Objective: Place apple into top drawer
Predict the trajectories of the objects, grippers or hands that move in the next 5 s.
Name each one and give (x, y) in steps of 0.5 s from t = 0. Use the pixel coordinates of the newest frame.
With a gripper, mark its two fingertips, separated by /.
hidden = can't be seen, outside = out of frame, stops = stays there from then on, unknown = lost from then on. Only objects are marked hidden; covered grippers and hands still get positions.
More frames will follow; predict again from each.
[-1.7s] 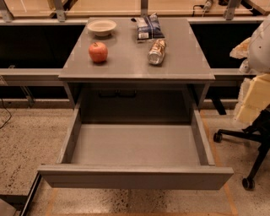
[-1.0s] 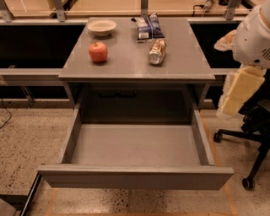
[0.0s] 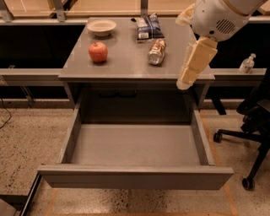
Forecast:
robot gripper: (182, 86)/(177, 21) (166, 87)/(165, 27) (150, 83)/(153, 29) (135, 77)/(142, 29) (123, 69)/(133, 31) (117, 67)/(130, 31) (112, 66)/(126, 30) (102, 63)/(117, 30) (96, 63)/(112, 31) (91, 63)/(107, 34) (87, 64)/(103, 36)

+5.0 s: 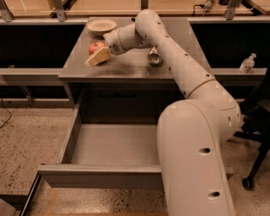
red apple: (98, 52) (96, 53) (95, 51) (94, 48) (94, 44) (95, 48) (98, 53) (103, 59) (111, 69) (118, 85) (124, 104)
robot gripper: (87, 64)/(103, 36) (86, 61)/(94, 43) (86, 57)/(91, 43) (86, 54)/(91, 40) (86, 51)/(90, 35) (88, 56)/(91, 39) (92, 64)/(93, 44) (99, 71)/(98, 49) (108, 81)/(105, 58) (115, 97)/(111, 75) (121, 116)/(117, 95)

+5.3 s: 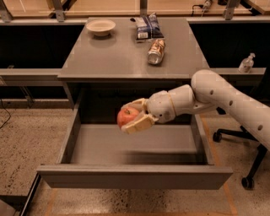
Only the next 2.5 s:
red apple: (129, 119) (128, 125) (126, 130) (125, 136) (128, 141) (130, 143)
robot gripper: (124, 130)/(122, 108) (124, 136)/(121, 115) (122, 142)/(119, 120) (121, 147)/(119, 126) (124, 152)/(122, 131) (126, 154)/(124, 133)

